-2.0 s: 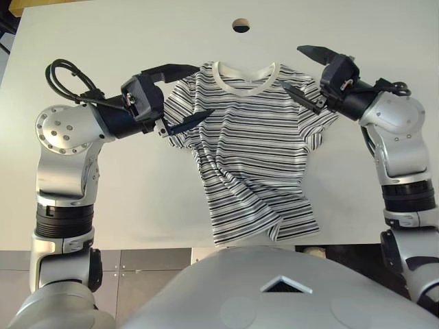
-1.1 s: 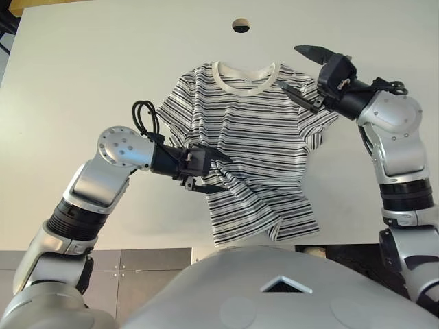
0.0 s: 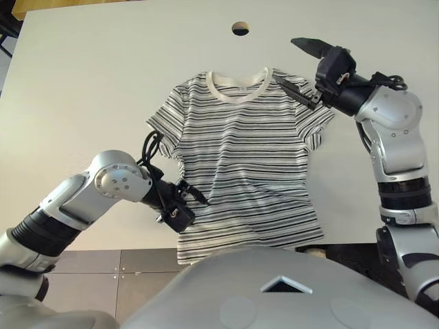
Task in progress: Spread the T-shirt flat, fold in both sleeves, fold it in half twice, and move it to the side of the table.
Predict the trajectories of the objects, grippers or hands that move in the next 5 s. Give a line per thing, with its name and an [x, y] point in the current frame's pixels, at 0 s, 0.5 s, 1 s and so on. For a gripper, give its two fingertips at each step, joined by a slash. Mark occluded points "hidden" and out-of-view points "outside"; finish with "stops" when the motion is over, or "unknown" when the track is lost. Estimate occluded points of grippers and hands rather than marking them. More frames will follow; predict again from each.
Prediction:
black and white striped T-shirt: [244, 160] [239, 164] [243, 158] [249, 150] [253, 145] stops
left gripper: [209, 204]/[191, 220] [205, 191]/[192, 213] [198, 163]/[190, 190] [192, 130]/[186, 162] [186, 106]/[181, 138] [181, 94]/[174, 118] [176, 85]/[166, 102] [169, 88]/[158, 106] [164, 89]/[154, 106] [168, 94]/[160, 104] [176, 100]/[173, 105]
right gripper: [291, 40]/[272, 75] [288, 51]/[273, 85] [284, 59]/[274, 88] [279, 66]/[276, 89] [269, 58]/[269, 73] [252, 26]/[250, 32] [239, 0]/[234, 0] [239, 0]/[233, 0] [239, 0]/[231, 1] [240, 0]/[233, 2] [242, 0]/[234, 4]

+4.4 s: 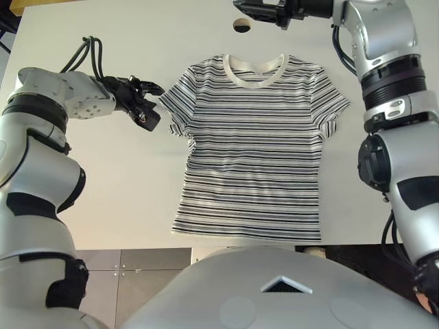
left gripper: [165, 92]/[156, 104] [176, 100]/[174, 105] [174, 102]/[171, 106] [163, 93]/[160, 97] [191, 92]/[189, 97] [211, 91]/[208, 95] [224, 96]/[222, 100] [200, 59]/[202, 76] [176, 22]/[181, 51] [164, 0]/[170, 38] [169, 0]/[170, 42]
right gripper: [240, 0]/[233, 2] [241, 0]/[234, 3] [243, 0]/[235, 7] [242, 0]/[234, 12] [244, 0]/[235, 16] [249, 0]/[237, 25] [250, 0]/[239, 27] [286, 28]/[278, 55] [323, 56]/[317, 83] [341, 78]/[338, 100] [331, 88]/[329, 99]

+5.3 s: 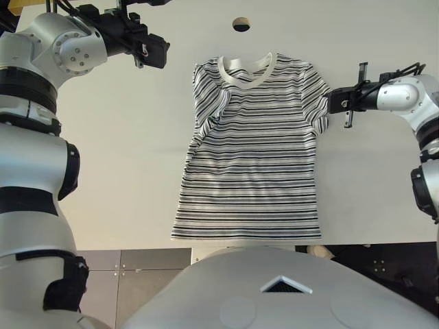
black and white striped T-shirt: [252, 147] [253, 147] [252, 148] [249, 151] [249, 152] [249, 152] [240, 156] [235, 158] [235, 158] [237, 158] [239, 157]
left gripper: [173, 0]/[170, 45] [175, 2]/[172, 47] [177, 8]/[175, 52] [179, 18]/[177, 61] [186, 53]/[181, 91] [209, 186]/[188, 204] [206, 173]/[185, 193] [195, 171]/[173, 191] [175, 184]/[151, 202] [198, 198]/[176, 217] [206, 209]/[188, 223]
right gripper: [324, 95]/[324, 99] [321, 85]/[322, 89] [296, 71]/[298, 74] [263, 72]/[267, 84] [262, 89]/[273, 114] [310, 172]/[323, 188] [309, 184]/[322, 201] [307, 193]/[320, 210] [305, 196]/[316, 212] [291, 191]/[301, 208] [290, 209]/[298, 221]

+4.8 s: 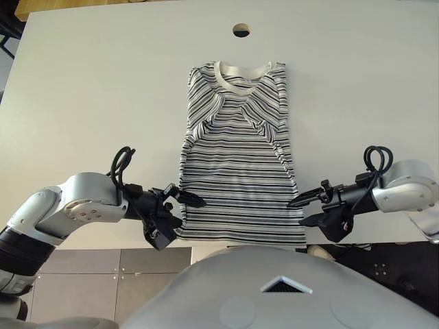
black and white striped T-shirt: [238, 157] [239, 157] [240, 157] [240, 157] [240, 155] [240, 151] [246, 165] [250, 168] [247, 135] [243, 125] [245, 120]
left gripper: [206, 204]/[185, 222] [204, 217]/[194, 223] [202, 222]/[195, 225] [202, 222]/[196, 225] [203, 221]/[197, 225] [203, 220]/[198, 224] [212, 232]/[207, 236] [213, 218]/[209, 223] [196, 132]/[196, 139] [193, 103]/[193, 109] [193, 85]/[193, 90]
right gripper: [287, 206]/[298, 223] [295, 214]/[298, 217] [296, 202]/[306, 215] [288, 209]/[303, 223] [286, 210]/[301, 222] [292, 201]/[299, 207] [309, 221]/[314, 225] [316, 210]/[321, 216] [299, 113]/[300, 120] [292, 84]/[294, 90] [304, 86]/[304, 92]

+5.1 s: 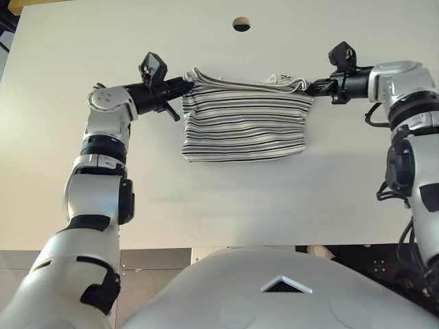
black and white striped T-shirt: [246, 119] [246, 119] [246, 119] [246, 119] [296, 88] [315, 83] [319, 82] [281, 101] [252, 120] [284, 121] [282, 121]
left gripper: [193, 82]/[193, 86] [153, 56]/[165, 68] [112, 30]/[137, 49] [132, 16]/[156, 41] [147, 10]/[169, 38] [154, 14]/[175, 42] [163, 18]/[183, 46] [170, 10]/[189, 38] [176, 0]/[196, 29] [181, 0]/[201, 30] [184, 1]/[202, 32]
right gripper: [306, 86]/[307, 92] [285, 69]/[281, 83] [264, 51]/[254, 73] [242, 129]/[246, 152] [291, 92]/[299, 119] [334, 31]/[337, 64] [315, 53]/[310, 85] [269, 89]/[267, 116] [240, 118]/[244, 140] [276, 98]/[278, 122] [282, 73]/[276, 98]

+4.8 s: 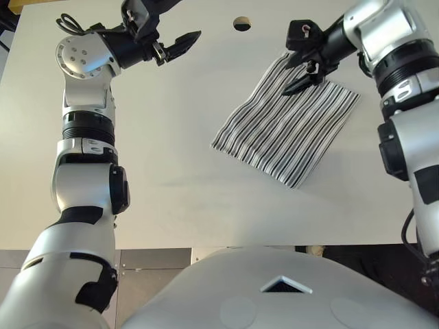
black and white striped T-shirt: [285, 121] [276, 121] [261, 129] [255, 133] [254, 134] [254, 134] [255, 134] [255, 134] [255, 134] [254, 134] [252, 139]
left gripper: [184, 0]/[202, 31] [183, 2]/[202, 34] [184, 5]/[202, 37] [186, 2]/[204, 36] [188, 84]/[190, 109] [191, 164]/[178, 180] [207, 157]/[197, 173] [226, 154]/[213, 171] [231, 151]/[218, 166] [230, 162]/[224, 167] [230, 170]/[225, 173]
right gripper: [285, 68]/[281, 95] [279, 82]/[269, 103] [245, 96]/[237, 117] [234, 90]/[226, 112] [266, 120]/[268, 141] [296, 151]/[309, 172] [290, 152]/[305, 172] [286, 152]/[303, 172] [283, 155]/[300, 173] [276, 158]/[294, 172] [281, 168]/[285, 171]

